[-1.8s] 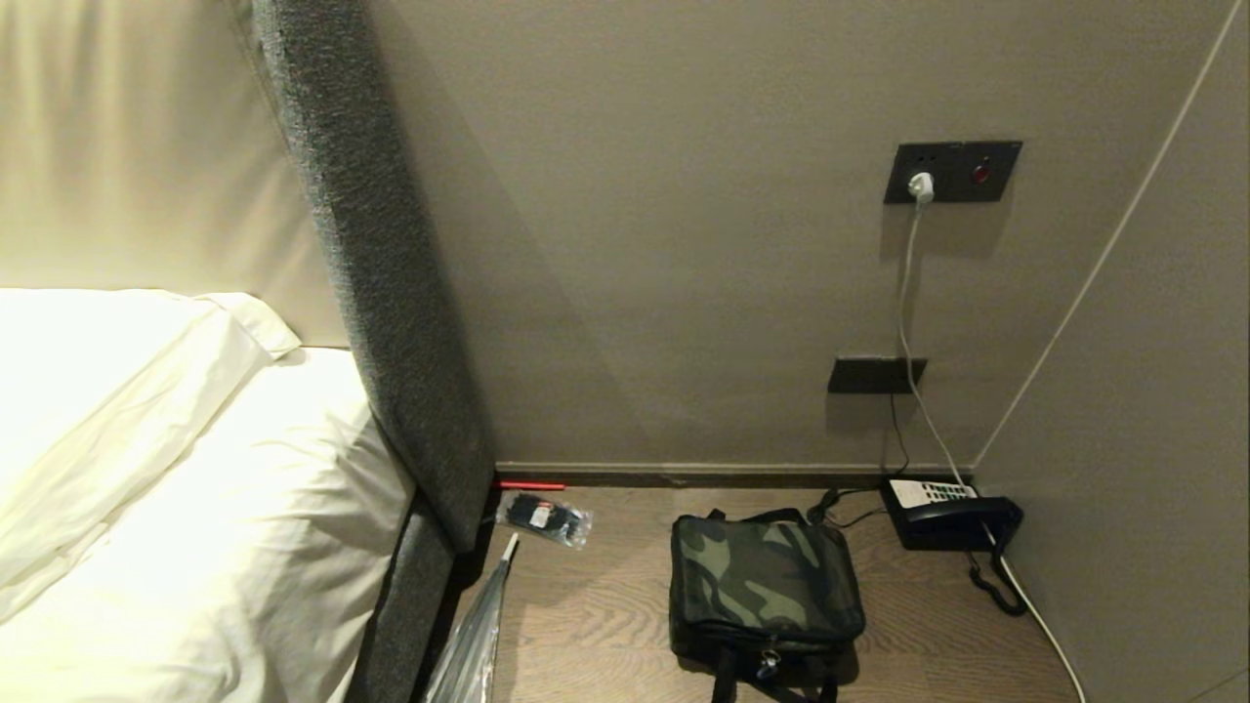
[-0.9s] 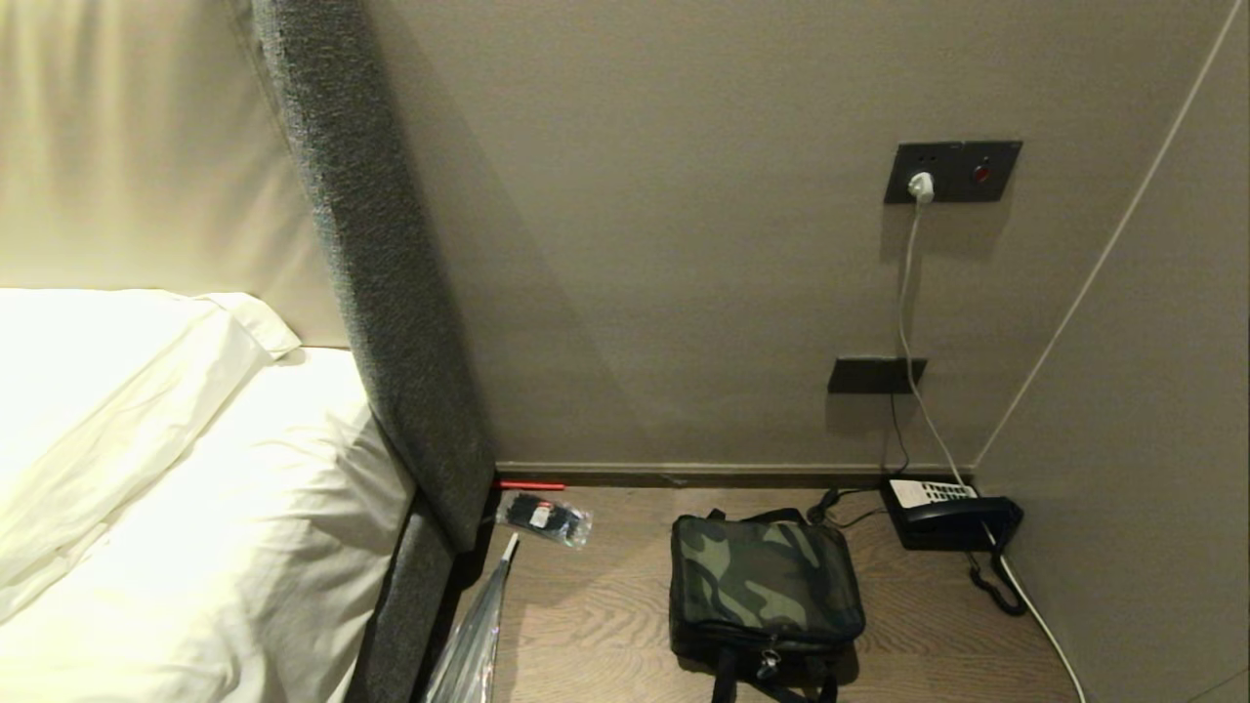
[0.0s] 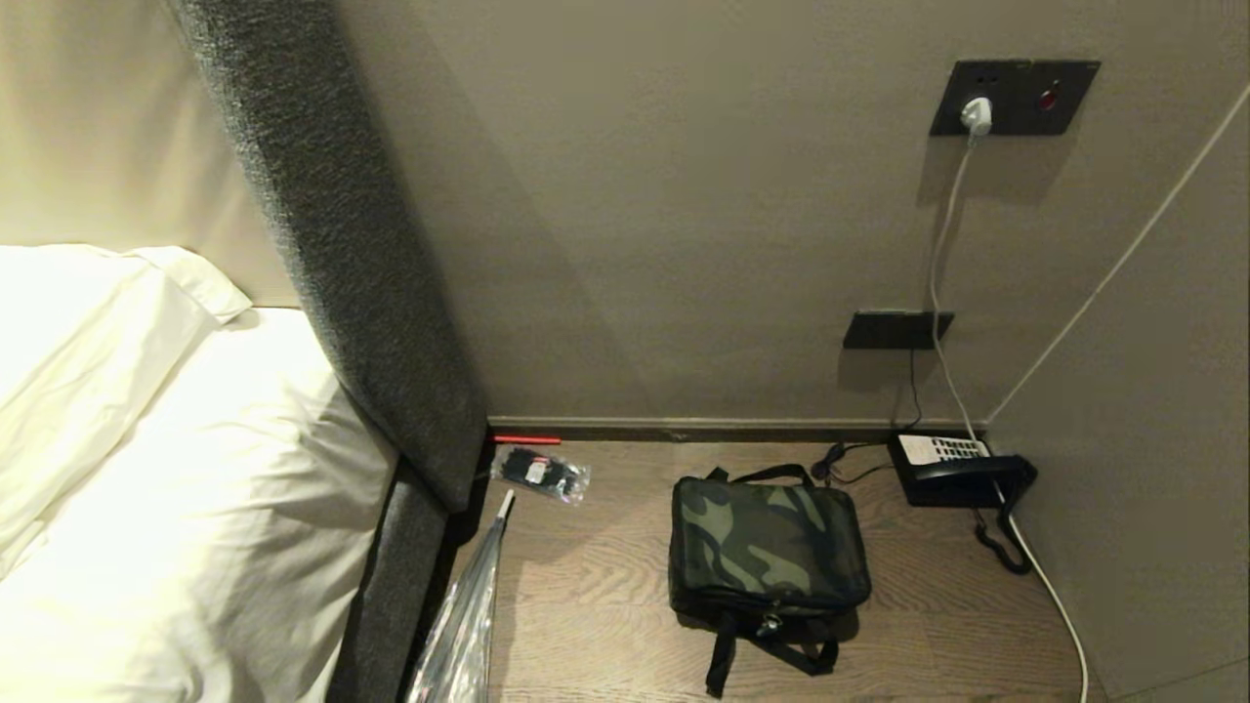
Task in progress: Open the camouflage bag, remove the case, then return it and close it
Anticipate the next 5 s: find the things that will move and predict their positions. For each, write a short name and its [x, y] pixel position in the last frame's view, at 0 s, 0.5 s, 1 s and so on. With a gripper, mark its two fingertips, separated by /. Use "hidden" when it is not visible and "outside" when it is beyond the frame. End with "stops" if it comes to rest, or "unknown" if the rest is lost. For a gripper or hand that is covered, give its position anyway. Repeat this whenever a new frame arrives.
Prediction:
camouflage bag: [770, 553] [772, 528] [775, 502] [782, 475] [790, 454] [799, 432] [812, 411] [827, 393] [830, 391] [826, 358] [825, 334]

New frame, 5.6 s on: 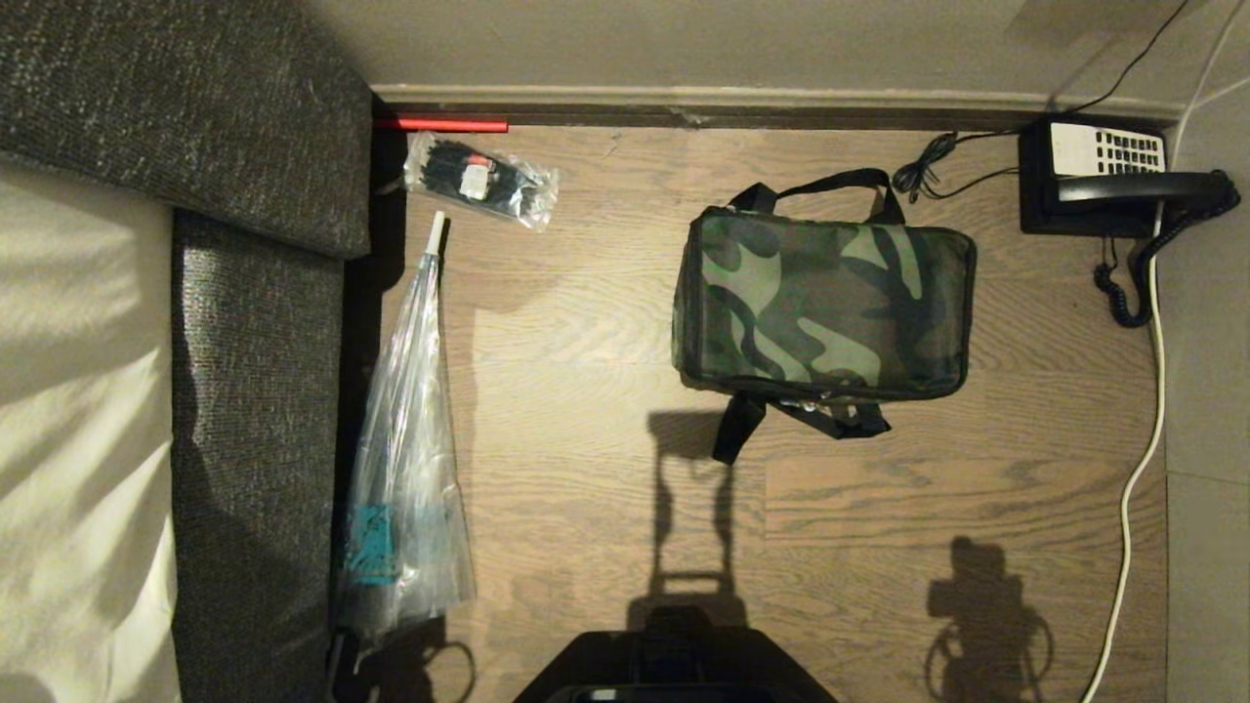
robot's right gripper: outside outside outside [1003, 509]/[1005, 509] [841, 461]/[867, 457] [806, 451]/[851, 433] [794, 439]/[851, 412] [785, 429]/[846, 405] [778, 418]/[839, 395] [777, 418]/[833, 398] [800, 413]/[806, 411]

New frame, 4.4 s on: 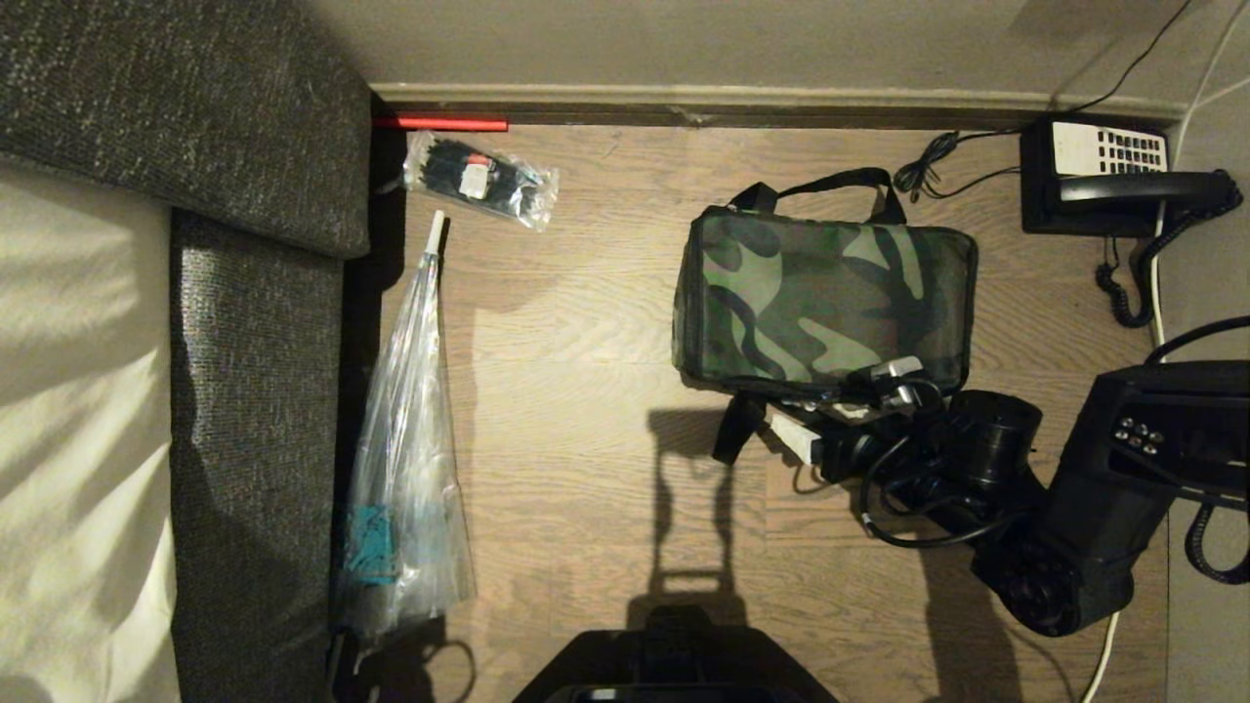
robot's right gripper: [775, 418]/[836, 395] [790, 417]/[817, 407] [804, 419]/[805, 418] [799, 423]/[823, 412] [781, 426]/[829, 405] [771, 421]/[827, 398] [774, 408]/[835, 386] [784, 396]/[851, 377] [774, 404]/[849, 387] [775, 406]/[852, 392] [787, 395]/[835, 390]

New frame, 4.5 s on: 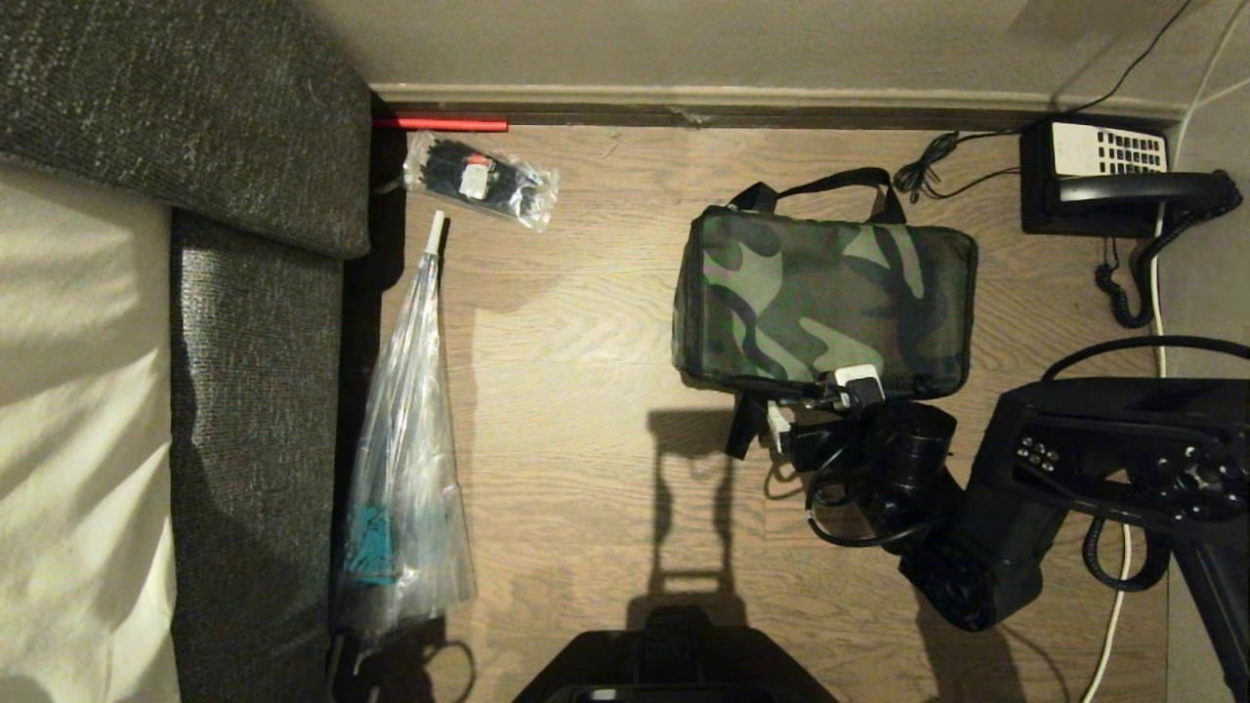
robot's right gripper: [775, 406]/[852, 392] [788, 395]/[834, 390] [807, 393]/[813, 392] [816, 385]/[822, 384] [827, 393]/[832, 392] [834, 404]/[840, 403] [840, 401]/[845, 400] [857, 402]/[863, 401] [871, 405]/[876, 404] [883, 409]/[889, 408] [896, 413]/[902, 412]

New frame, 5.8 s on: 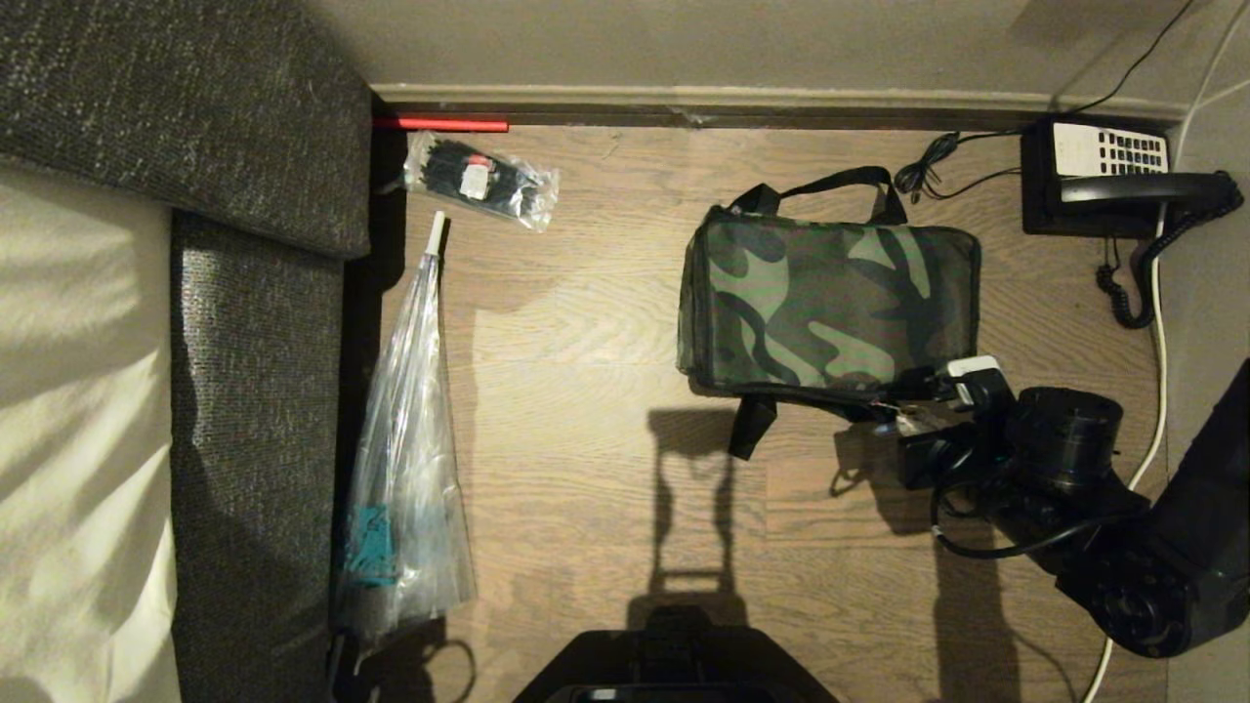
robot's right gripper: [914, 409]/[920, 407] [921, 411]/[927, 410] [935, 412]/[941, 411] [953, 412]/[960, 411] [973, 412]/[979, 411] [987, 411]/[993, 410] [990, 412]/[997, 411] [1003, 414]/[1010, 413] [1019, 408]/[1026, 407] [1025, 399]/[1032, 398] [1024, 393]/[1031, 392]

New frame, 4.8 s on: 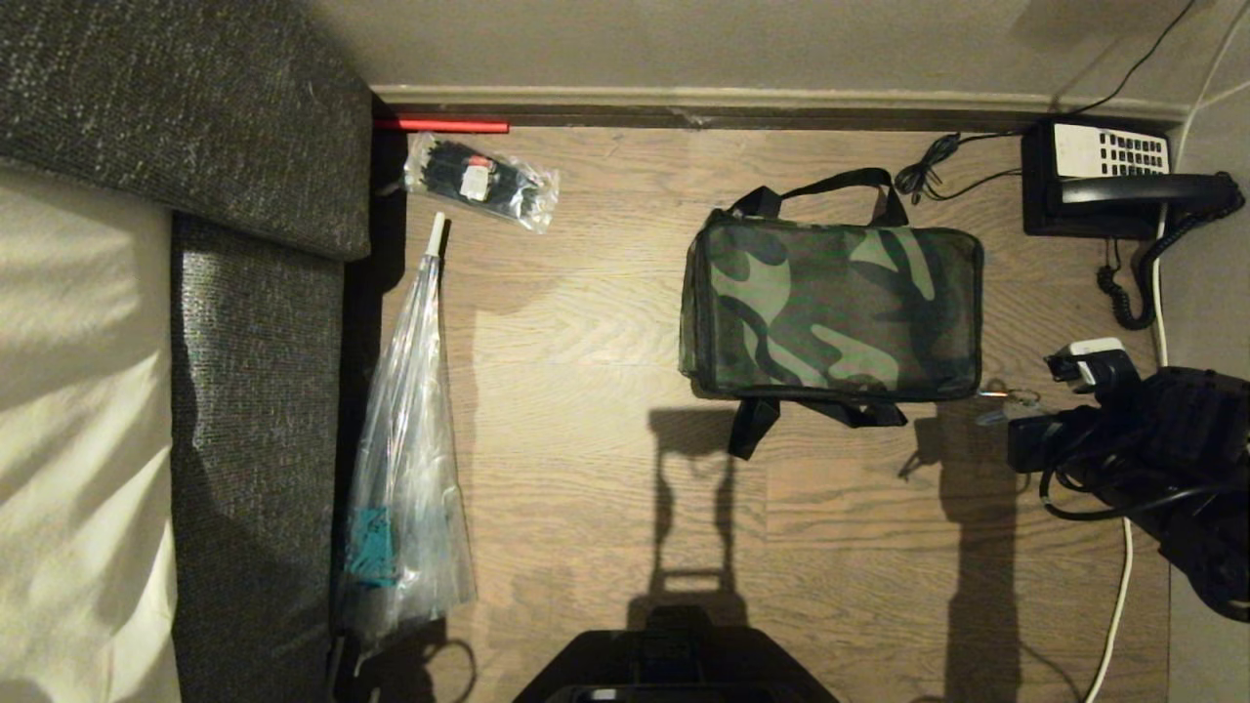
robot's right gripper: [1023, 395]/[1030, 394] [1026, 388]/[1033, 387] [1026, 382]/[1033, 381] [1024, 375]/[1031, 374] [1019, 364]/[1026, 363] [1024, 353]/[1031, 352] [1028, 344]/[1035, 343] [1025, 338]/[1031, 337] [1024, 334]/[1030, 333] [1010, 335]/[1017, 334] [1009, 328]/[1016, 327]

